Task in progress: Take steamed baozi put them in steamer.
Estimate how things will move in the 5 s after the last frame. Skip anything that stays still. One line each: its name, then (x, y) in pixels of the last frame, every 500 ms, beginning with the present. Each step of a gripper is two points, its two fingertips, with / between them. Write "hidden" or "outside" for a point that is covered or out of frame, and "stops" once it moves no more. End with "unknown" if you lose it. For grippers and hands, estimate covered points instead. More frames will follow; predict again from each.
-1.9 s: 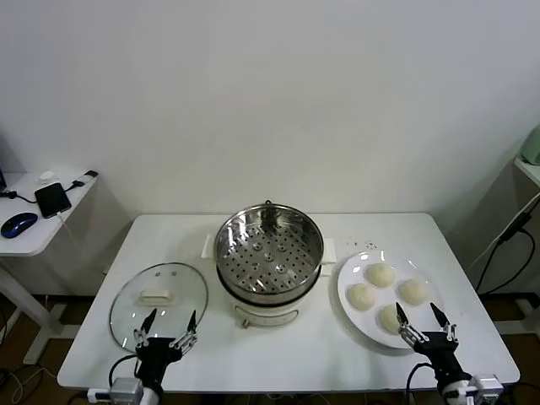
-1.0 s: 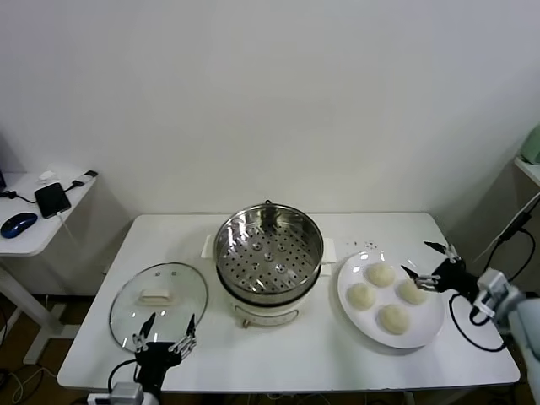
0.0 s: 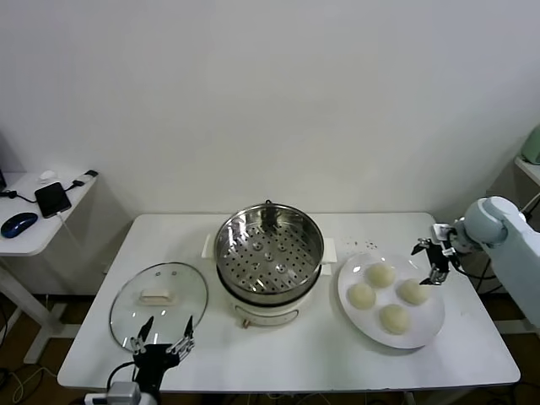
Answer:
white steamed baozi: (381, 275) (381, 275) (381, 275) (381, 275) (380, 268) (359, 235) (332, 205) (298, 212) (281, 219) (274, 226) (268, 233)
robot's right gripper: (408, 257)/(415, 286) (391, 258)/(398, 286) (384, 261)/(390, 288) (383, 267)/(387, 287) (384, 259)/(387, 276) (366, 216)/(370, 232) (316, 197)/(327, 212) (283, 206)/(300, 216) (268, 220)/(285, 227) (262, 228)/(279, 234) (258, 223)/(286, 232)

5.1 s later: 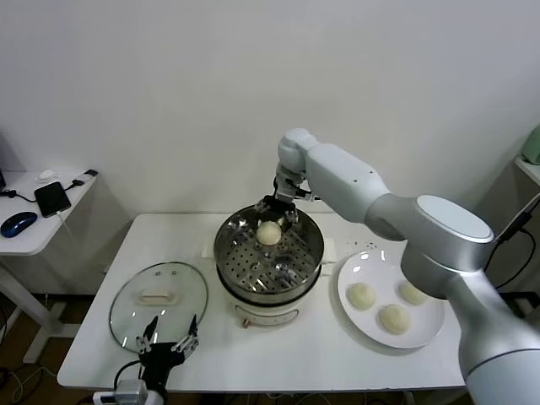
white steamed baozi: (361, 296) (361, 296) (361, 296) (361, 296) (361, 296) (361, 296) (361, 296) (361, 296) (362, 293) (361, 272) (340, 228)
robot's left gripper: (158, 317)/(195, 315) (159, 315)/(196, 313) (159, 310)/(196, 309) (165, 312)/(202, 311) (167, 314)/(203, 313) (168, 315)/(203, 314) (167, 317)/(202, 316) (166, 318)/(202, 317) (167, 318)/(203, 317) (166, 311)/(202, 310) (165, 304)/(202, 304)
robot's right gripper: (260, 218)/(288, 229) (280, 182)/(302, 204) (340, 191)/(349, 220) (368, 232)/(372, 262) (366, 266)/(370, 295) (364, 279)/(368, 308) (361, 282)/(365, 309) (361, 284)/(365, 312) (362, 288)/(365, 307) (364, 263)/(366, 280) (337, 217)/(340, 235)

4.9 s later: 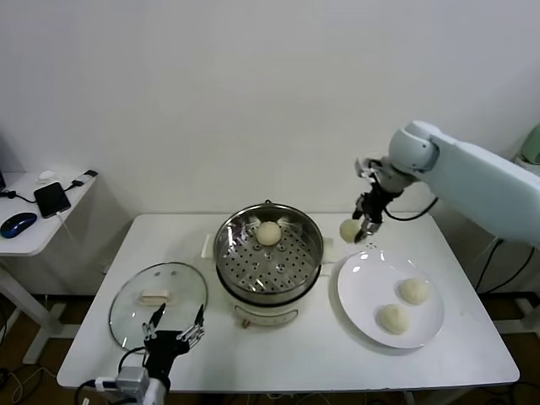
white steamed baozi: (352, 230) (296, 225) (256, 249) (238, 261) stops
white steamed baozi: (394, 318) (394, 318) (394, 318) (394, 318) (394, 318) (394, 318) (394, 318) (394, 318) (394, 318) (394, 318) (392, 303)
robot's right gripper: (348, 222)/(351, 240) (289, 221)/(292, 239) (255, 244)/(258, 262) (237, 254)/(240, 272) (241, 240)/(246, 267) (292, 218)/(301, 247) (367, 253)/(382, 285) (383, 291)/(400, 323) (386, 296)/(402, 326) (389, 301)/(403, 332) (389, 304)/(402, 335)

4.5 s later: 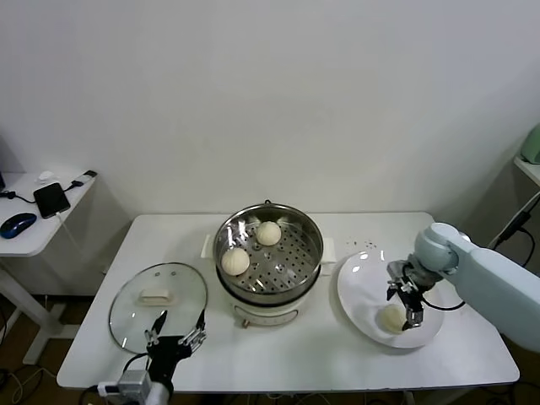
white steamed baozi: (394, 318) (392, 303) (390, 288) (387, 273) (332, 221) (298, 242) (285, 267) (276, 279) (273, 279) stops
robot's left gripper: (167, 311)/(203, 310) (167, 312)/(203, 310) (170, 312)/(206, 310) (170, 307)/(206, 305) (165, 303)/(202, 302) (166, 301)/(203, 300) (168, 299)/(205, 297) (171, 299)/(207, 297) (172, 301)/(209, 299) stops
robot's right gripper: (389, 301)/(403, 332) (389, 304)/(402, 335) (391, 307)/(399, 326) (382, 262)/(388, 279) (323, 217)/(333, 234) (288, 241)/(308, 250) (273, 269)/(294, 270) (265, 283)/(286, 282) (253, 280)/(286, 280) (272, 239)/(303, 257) (346, 222)/(361, 251)

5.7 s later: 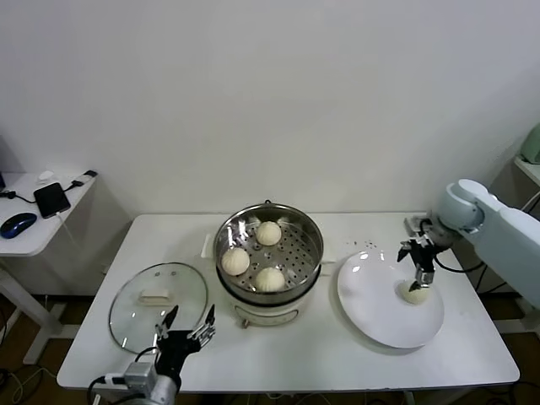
white steamed baozi: (413, 291) (413, 291) (413, 291) (413, 291) (413, 290) (414, 282) (387, 246) (343, 229) (303, 234) (296, 246) (296, 249)
robot's right gripper: (400, 263)/(410, 293) (406, 266)/(414, 295) (410, 276)/(419, 304) (409, 277)/(418, 305) (409, 281)/(417, 305) (413, 277)/(418, 295) (388, 243)/(393, 260) (325, 209)/(330, 226) (294, 226)/(299, 243) (293, 240)/(299, 257) (293, 234)/(301, 261)

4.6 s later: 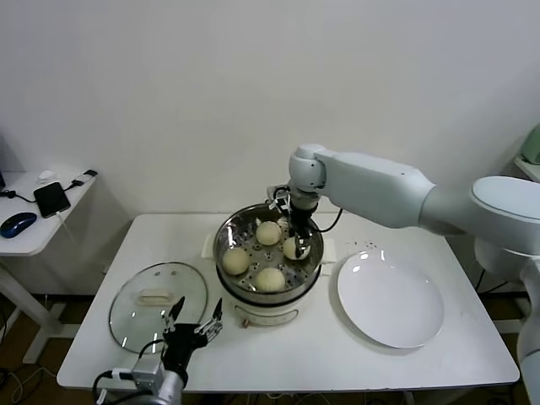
robot's left gripper: (184, 297)/(220, 299) (182, 298)/(218, 299) (172, 292)/(209, 291) (163, 279)/(200, 275) (158, 268)/(195, 267) (148, 262)/(187, 267) (137, 257)/(162, 277) (136, 267)/(149, 289) (144, 284)/(154, 305) (141, 279)/(150, 300) (143, 272)/(153, 292)
robot's right gripper: (294, 241)/(299, 258) (293, 231)/(301, 258) (275, 181)/(273, 211) (320, 145)/(296, 166) (387, 215)/(358, 218) (401, 272)/(370, 272) (396, 284)/(364, 287) (397, 287)/(365, 290) (398, 289)/(365, 292) stops

